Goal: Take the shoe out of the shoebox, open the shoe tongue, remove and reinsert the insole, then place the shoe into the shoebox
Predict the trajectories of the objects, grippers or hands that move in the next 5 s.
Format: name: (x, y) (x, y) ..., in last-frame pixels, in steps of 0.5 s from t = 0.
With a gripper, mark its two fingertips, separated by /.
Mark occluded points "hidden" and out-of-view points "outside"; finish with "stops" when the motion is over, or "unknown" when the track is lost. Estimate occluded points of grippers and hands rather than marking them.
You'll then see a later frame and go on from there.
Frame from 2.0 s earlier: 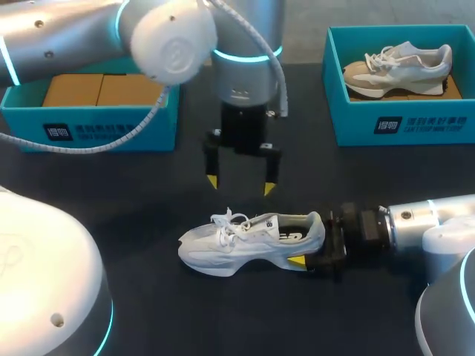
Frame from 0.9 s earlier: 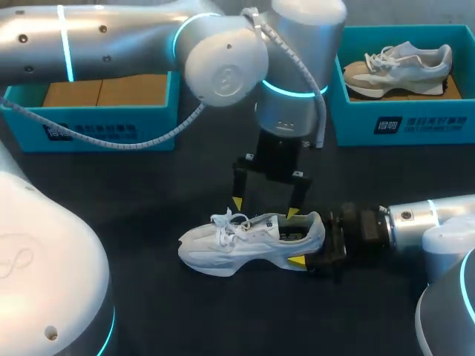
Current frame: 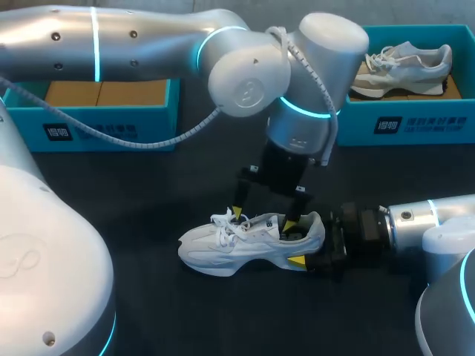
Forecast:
robot's left gripper: (240, 216)/(281, 226) (238, 221)/(276, 232) (237, 219)/(268, 229) (241, 217)/(261, 222) (246, 221)/(248, 221) (240, 218)/(242, 218) (220, 214)/(222, 214) (207, 217)/(209, 217) (198, 224)/(200, 224) (189, 217)/(207, 215) (192, 196)/(212, 196)

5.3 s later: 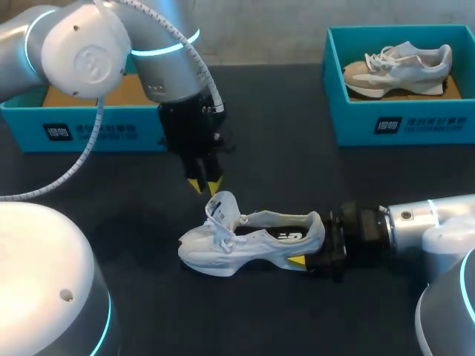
robot's left gripper: (204, 189)/(214, 191) (211, 184)/(211, 185) (217, 187)/(218, 187) (223, 188)/(223, 188) (245, 202)/(245, 202) (252, 213)/(252, 213) (254, 218)/(254, 218) (263, 219)/(263, 220) (263, 225)/(263, 226) (264, 238)/(264, 238) (257, 248)/(257, 248)

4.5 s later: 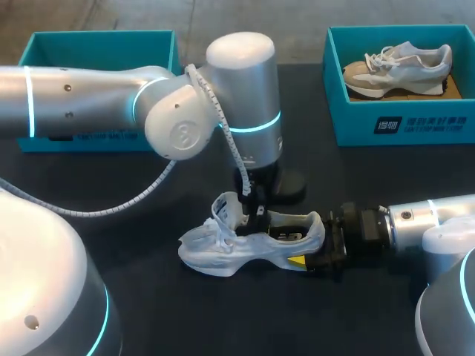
black and blue insole: (251, 243) (251, 243) (251, 243) (251, 243) (251, 243) (251, 242) (251, 240) (251, 237) (251, 234) (252, 231) (253, 228)
robot's left gripper: (264, 238)/(264, 238) (257, 248)/(257, 248) (261, 240)/(259, 252) (264, 238)/(262, 250) (266, 236)/(264, 251) (267, 233)/(265, 245) (267, 232)/(267, 235) (265, 227)/(265, 229) (264, 221)/(263, 224) (264, 219)/(263, 221) (269, 215)/(267, 223)

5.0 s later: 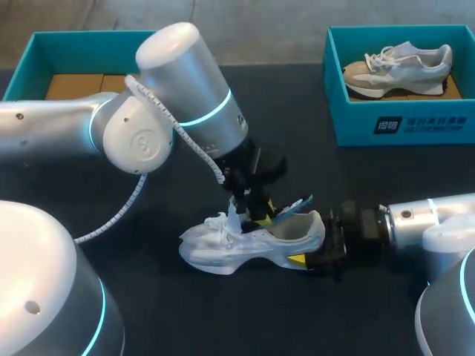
robot's left gripper: (269, 215)/(267, 223) (276, 210)/(275, 222) (276, 209)/(275, 227) (277, 214)/(277, 234) (285, 216)/(286, 235) (290, 216)/(292, 234) (292, 223)/(292, 223) (294, 224)/(294, 225) (293, 220)/(293, 220) (293, 215)/(295, 232) (290, 217)/(292, 236)

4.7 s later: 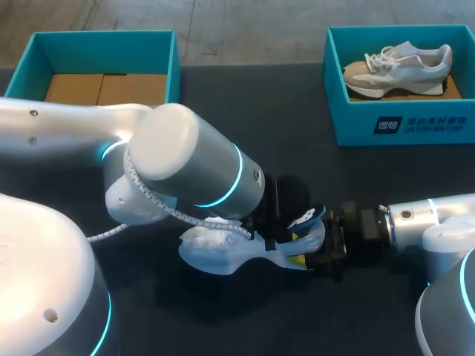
black and blue insole: (257, 231) (257, 231) (258, 231) (258, 230) (258, 228) (260, 228) (272, 224) (280, 217) (289, 208) (292, 173) (297, 156)
robot's left gripper: (291, 216)/(293, 235) (291, 217)/(293, 236) (295, 214)/(298, 233) (293, 210)/(297, 227) (292, 211)/(295, 222) (296, 213)/(297, 217) (309, 213)/(310, 215) (322, 202)/(323, 204) (323, 187)/(324, 189) (324, 150)/(324, 152) (326, 128)/(326, 129)

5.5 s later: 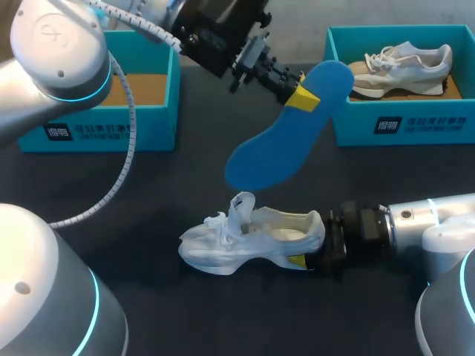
black and blue insole: (287, 132) (292, 128) (296, 111) (284, 85) (265, 91) (245, 98) (226, 104) (229, 119) (229, 115) stops
robot's left gripper: (317, 102)/(316, 104) (320, 95)/(320, 97) (316, 68)/(316, 70) (301, 27)/(300, 28) (277, 20)/(277, 20) (266, 27)/(265, 27) (237, 46)/(236, 47) (242, 62)/(242, 63) (243, 57)/(242, 57) stops
robot's right gripper: (288, 258)/(287, 229) (288, 258)/(287, 229) (288, 258)/(287, 229) (288, 258)/(287, 229) (288, 258)/(287, 229) (288, 258)/(287, 229) (288, 258)/(287, 229) (288, 258)/(287, 229) (289, 259)/(288, 229) (302, 262)/(300, 228) (320, 257)/(317, 224)

